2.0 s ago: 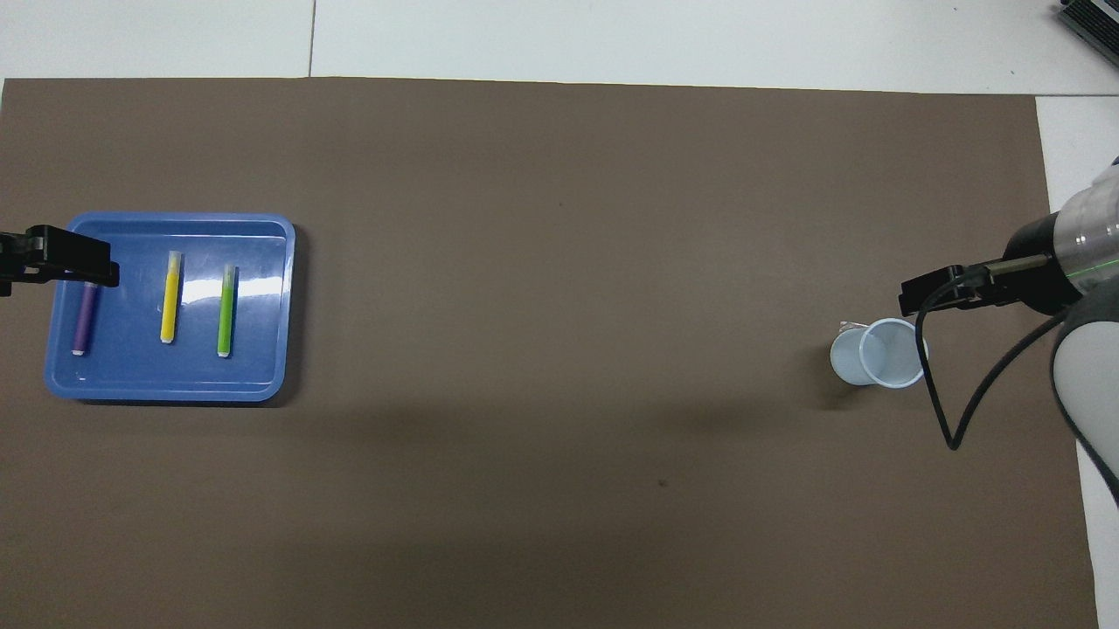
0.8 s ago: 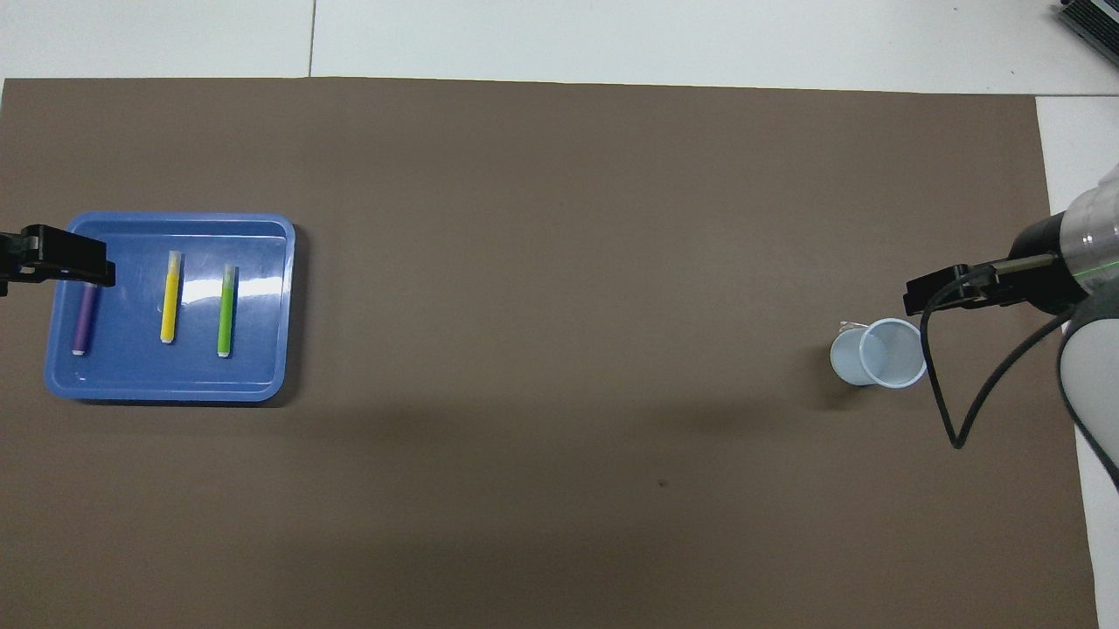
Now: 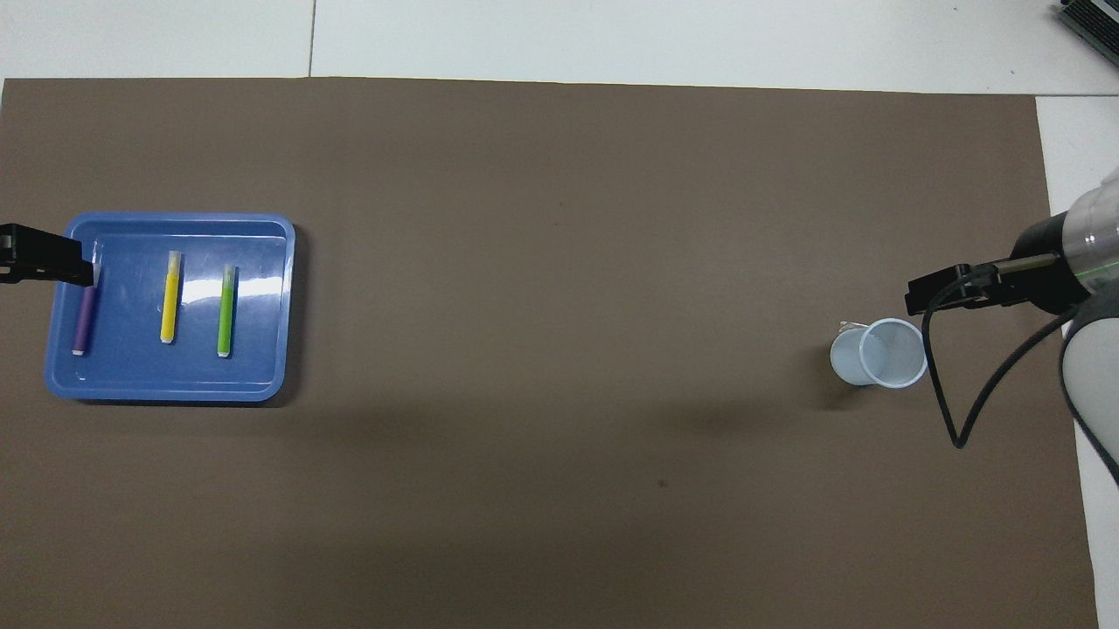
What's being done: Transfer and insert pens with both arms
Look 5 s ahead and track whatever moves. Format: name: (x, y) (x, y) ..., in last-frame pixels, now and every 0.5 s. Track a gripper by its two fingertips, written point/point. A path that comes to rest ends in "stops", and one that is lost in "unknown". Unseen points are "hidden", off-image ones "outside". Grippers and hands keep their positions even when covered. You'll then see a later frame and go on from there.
green pen: (226, 311) (226, 311) (226, 311) (226, 311) (226, 311) (226, 311) (226, 311) (230, 311) (231, 310) (231, 289) (272, 299)
robot's left gripper: (81, 273)/outside (126, 289)/(37, 302) (156, 311)/(76, 323) (186, 308)/(114, 318) (225, 301)/(160, 308) (254, 298)/(193, 303) (260, 296)/(210, 300) (241, 297)/(226, 297) (241, 296)/(226, 297) (239, 271)/(223, 274) (273, 278)/(260, 291)
robot's right gripper: (1000, 296)/(913, 305) (1000, 296)/(913, 305) (1000, 296)/(913, 305) (1000, 296)/(913, 305) (1000, 296)/(913, 305) (1000, 296)/(913, 305) (1000, 296)/(913, 305) (1000, 296)/(913, 305) (982, 296)/(895, 308) (905, 302)/(827, 318) (780, 299)/(705, 297)

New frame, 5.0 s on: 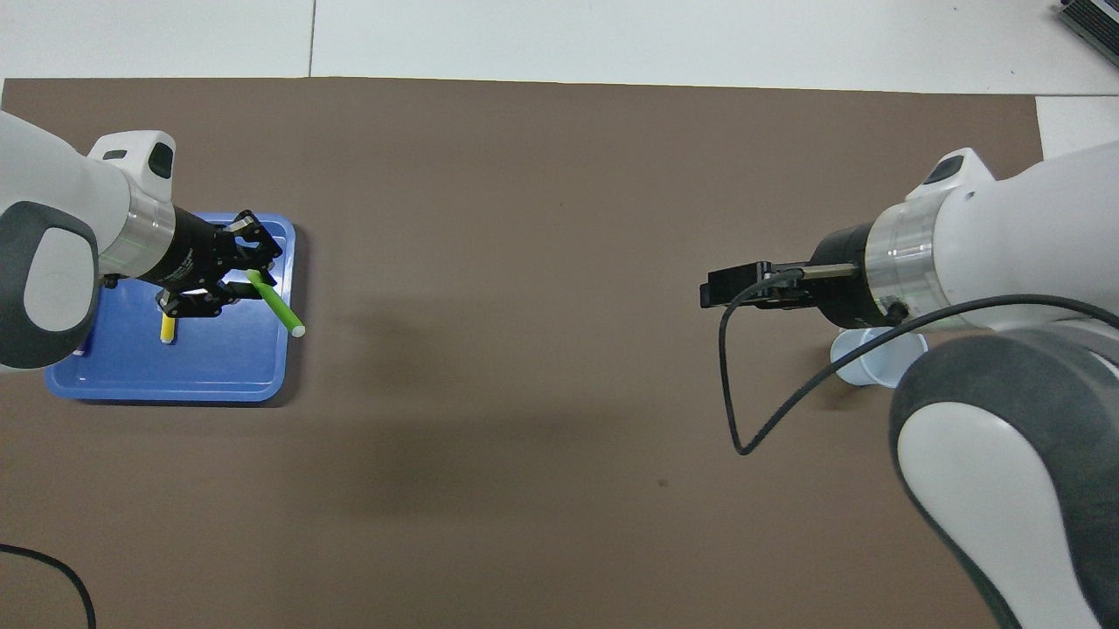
green pen: (271, 299) (344, 296) (372, 309) (379, 318) (379, 322) (379, 325) (379, 325) (378, 324) (379, 322) (391, 320) (455, 328)
robot's left gripper: (273, 278)/(260, 291) (343, 282)/(336, 301) (370, 297)/(366, 316) (377, 308)/(374, 327) (378, 313)/(374, 332) (379, 314)/(376, 333) (380, 315)/(376, 334) (378, 315)/(375, 334) (378, 314)/(375, 334) (384, 301)/(374, 353) (376, 311)/(361, 353)
robot's right gripper: (781, 299)/(706, 297) (617, 318)/(558, 272) (503, 336)/(453, 273) (442, 356)/(394, 306) (439, 344)/(401, 303) (420, 347)/(382, 309) (412, 338)/(386, 312) (403, 328)/(393, 318) (403, 328)/(393, 317) (408, 323)/(397, 313) (471, 321)/(459, 315)

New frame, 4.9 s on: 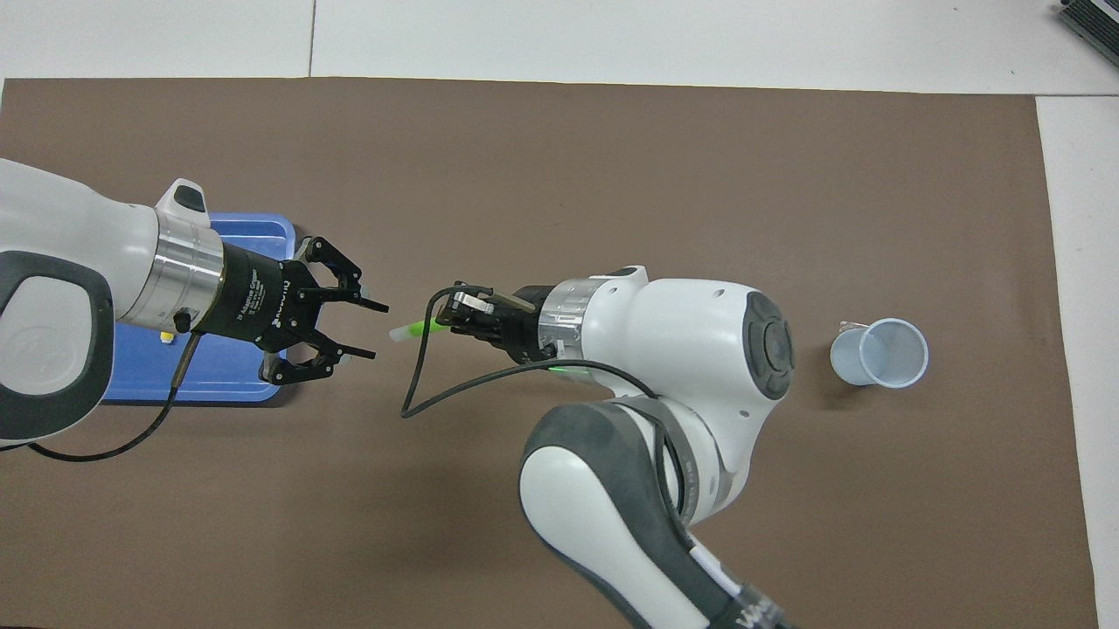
green pen: (430, 327) (608, 334) (785, 344) hidden hidden (882, 343) stops
yellow pen: (171, 297) (171, 297) (171, 297) (171, 297) (171, 297) (171, 297) (171, 297) (171, 297) (175, 297) (182, 291) (222, 274)
robot's left gripper: (380, 308)/(368, 350) (321, 326)/(288, 351) (203, 315)/(165, 323) (152, 302)/(112, 303) (159, 282)/(116, 284) (180, 272)/(143, 274) (189, 270)/(152, 272) (189, 270)/(161, 271) (181, 269)/(170, 270) (183, 267)/(173, 270) (221, 253)/(212, 261)
robot's right gripper: (454, 323)/(442, 317) (630, 326)/(617, 326) (857, 321)/(846, 331) (912, 304)/(903, 315) (900, 321)/(890, 331) (921, 310)/(874, 352) (924, 275)/(868, 324) (921, 283)/(849, 317) (918, 290)/(842, 315) (923, 292)/(847, 315) (915, 295)/(836, 311)

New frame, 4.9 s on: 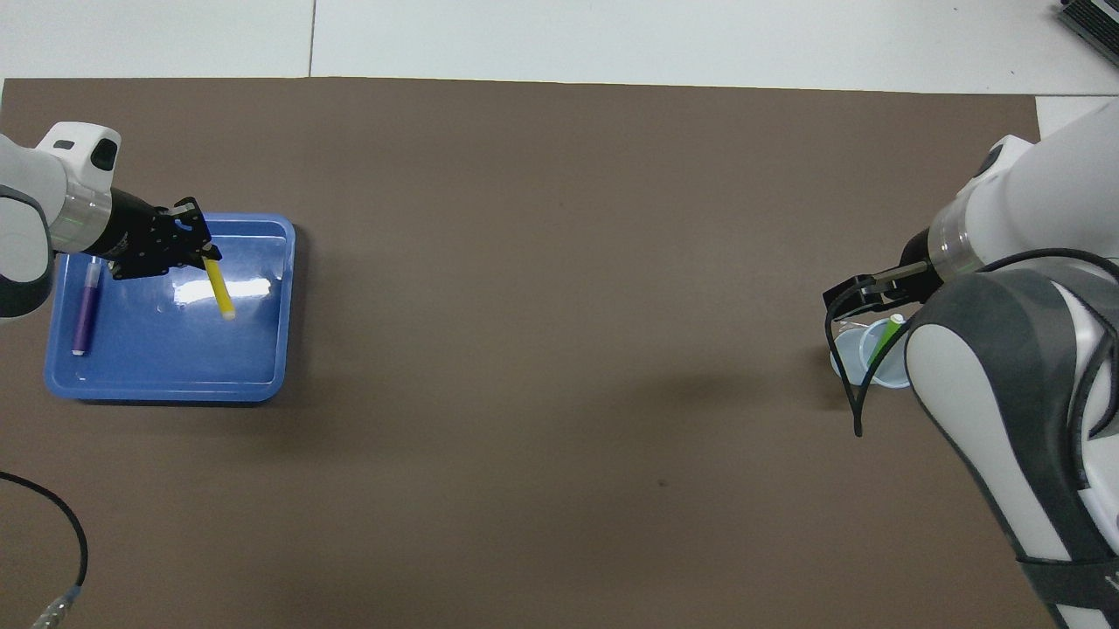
yellow pen: (215, 276) (261, 265) (327, 260) (392, 289) (409, 299) (417, 307) (415, 311) stops
robot's left gripper: (215, 253)/(205, 259) (264, 255)/(258, 267) (320, 255)/(318, 269) (379, 286)/(378, 300) (386, 298)/(386, 313) (394, 306)/(394, 320) stops
robot's right gripper: (916, 295)/(837, 312) (919, 292)/(839, 309) (920, 292)/(840, 308) (897, 290)/(818, 307) (806, 286)/(737, 285) (642, 297)/(569, 273) (511, 320)/(436, 288) (467, 316)/(407, 289) (454, 309)/(415, 292) (440, 304)/(423, 296) (437, 303)/(424, 296)

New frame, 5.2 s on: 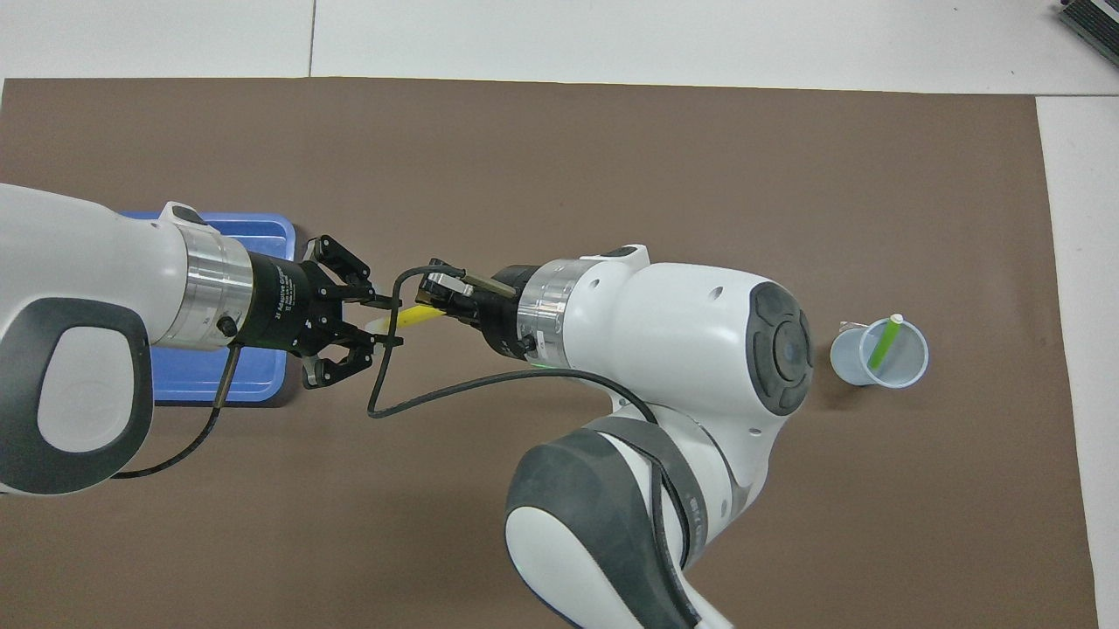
yellow pen: (409, 318) (470, 324) (658, 335) (789, 325) hidden hidden (878, 342) stops
robot's left gripper: (394, 307)/(395, 336) (395, 282)/(389, 368) (345, 321)/(302, 389) (213, 339)/(142, 363) (148, 338)/(72, 337) (136, 323)/(65, 324) (154, 309)/(89, 312) (150, 288)/(86, 290) (144, 280)/(81, 283) (129, 278)/(66, 282) (134, 280)/(72, 284)
robot's right gripper: (437, 302)/(424, 295) (485, 306)/(472, 302) (665, 317)/(652, 320) (833, 293)/(823, 303) (886, 317)/(879, 328) (884, 330)/(876, 342) (919, 307)/(880, 360) (988, 299)/(930, 358) (960, 314)/(883, 351) (933, 312)/(853, 339) (945, 308)/(865, 327)

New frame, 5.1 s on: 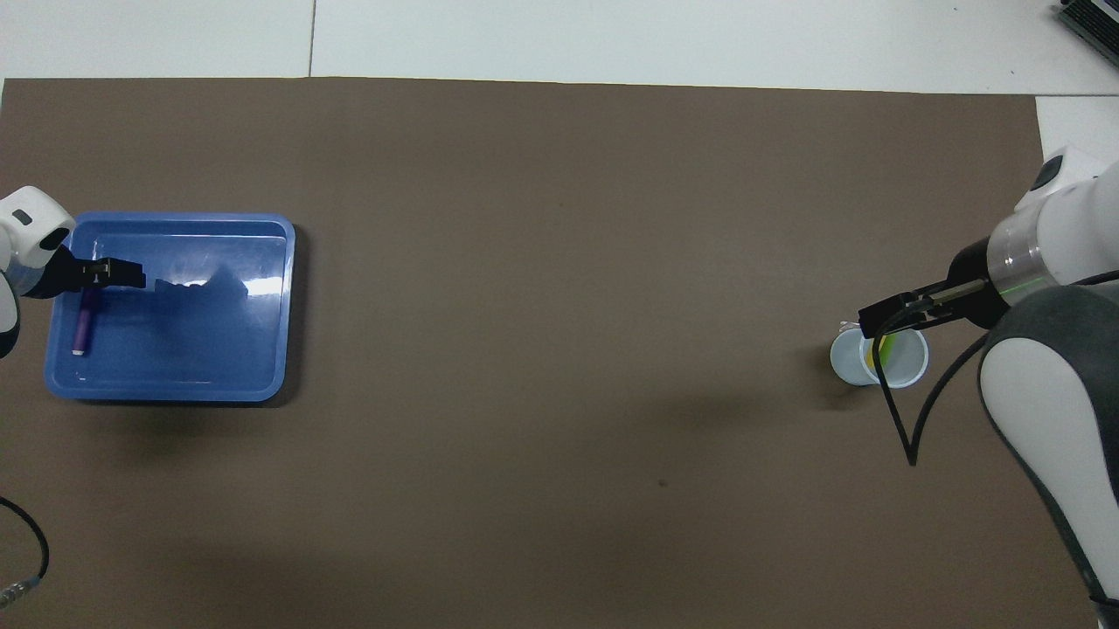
purple pen: (86, 309) (89, 309) (92, 310) (94, 311) (94, 312) (98, 313) (103, 313) (96, 313) (101, 311) (124, 303) (156, 287)
robot's left gripper: (138, 279)/(76, 283) (147, 276)/(86, 280) (148, 276)/(91, 279) (137, 278)/(96, 277) (113, 279)/(106, 278) (114, 279)/(104, 278) (133, 279)/(83, 274) (103, 278)/(92, 277) (104, 277)/(94, 276) (130, 270)/(119, 271) (158, 242)/(149, 250)
robot's right gripper: (946, 310)/(867, 328) (948, 312)/(869, 330) (948, 312)/(869, 330) (978, 305)/(896, 317) (996, 293)/(911, 305) stops

